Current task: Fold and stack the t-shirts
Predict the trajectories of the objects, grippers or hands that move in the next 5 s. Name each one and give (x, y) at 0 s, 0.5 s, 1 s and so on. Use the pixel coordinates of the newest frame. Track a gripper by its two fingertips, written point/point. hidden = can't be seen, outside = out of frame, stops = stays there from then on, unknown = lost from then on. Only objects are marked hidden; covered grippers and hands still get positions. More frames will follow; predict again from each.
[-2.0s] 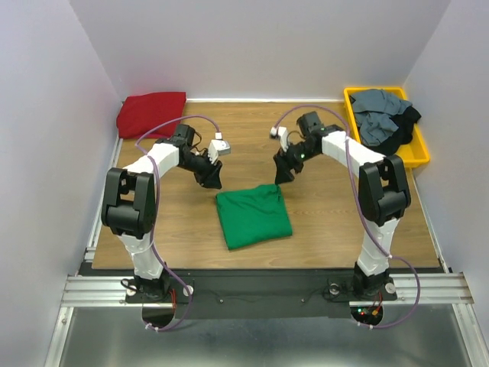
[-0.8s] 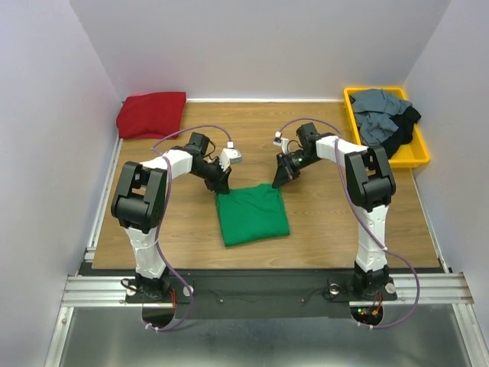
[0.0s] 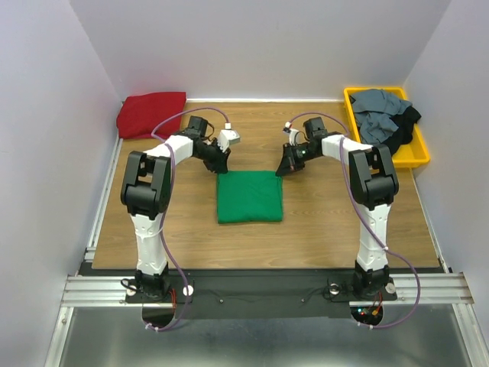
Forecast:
folded green t-shirt: (250, 196) (249, 194) (251, 187) (253, 180) (254, 177) (254, 178) (255, 174) stops
robot's left gripper: (226, 169)/(227, 171) (218, 147)/(223, 149) (231, 172)/(235, 172) (223, 156)/(227, 156) (238, 186)/(240, 186) (241, 184)/(244, 186) (229, 198)/(232, 198) (194, 175)/(206, 178) (172, 165)/(189, 164) (172, 169)/(189, 167) (189, 184)/(203, 178)
robot's right gripper: (277, 175)/(277, 175) (275, 148)/(282, 148) (265, 172)/(269, 176) (273, 159)/(277, 162) (267, 190)/(269, 191) (263, 185)/(265, 186) (273, 201)/(275, 203) (255, 184)/(261, 180) (227, 202)/(232, 191) (231, 192)/(231, 192) (229, 189)/(229, 189)

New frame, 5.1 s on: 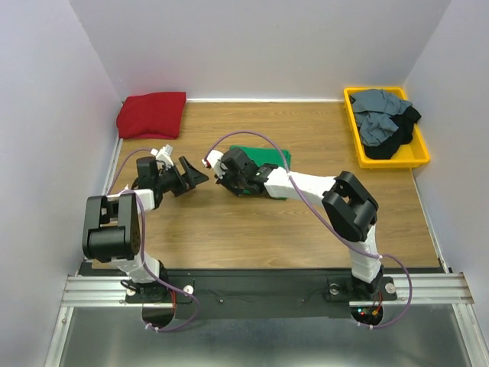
folded green t-shirt: (258, 173) (258, 173) (257, 173) (256, 173) (252, 168) (233, 142) (201, 113) (189, 108) (184, 106) (182, 101) (179, 95)
robot's left gripper: (195, 184)/(208, 177) (219, 177)/(229, 166) (229, 167)/(236, 157) (232, 164)/(238, 156) (236, 154)/(236, 154) (223, 121)/(223, 121) (188, 93)/(188, 93) (178, 88)/(178, 88) (178, 86)/(178, 86) (178, 83)/(178, 83) (177, 73)/(177, 73)
robot's right gripper: (229, 186)/(229, 186) (228, 182)/(228, 182) (224, 176)/(224, 176) (224, 177)/(224, 177) (227, 183)/(241, 166) (276, 157)/(297, 145) (278, 165)/(298, 153) stops

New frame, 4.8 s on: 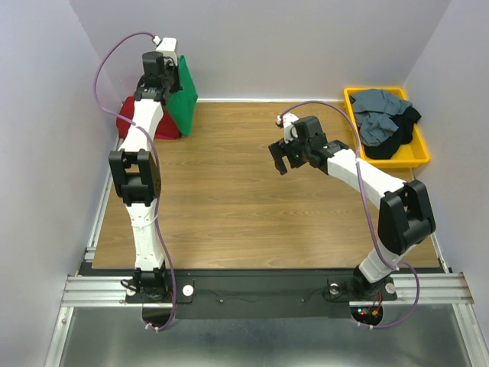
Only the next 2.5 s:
folded green t-shirt: (181, 97) (177, 93) (164, 103) (154, 111) stops
robot's left gripper: (178, 78)/(178, 78) (172, 74)/(172, 74) (144, 86)/(144, 86) (131, 93)/(137, 94) (107, 85)/(121, 87) (129, 89)/(154, 94)
robot's right gripper: (277, 166)/(297, 153) (277, 166)/(297, 153) (276, 169)/(296, 157) (276, 169)/(295, 157) (276, 168)/(296, 156) (294, 154)/(316, 146)

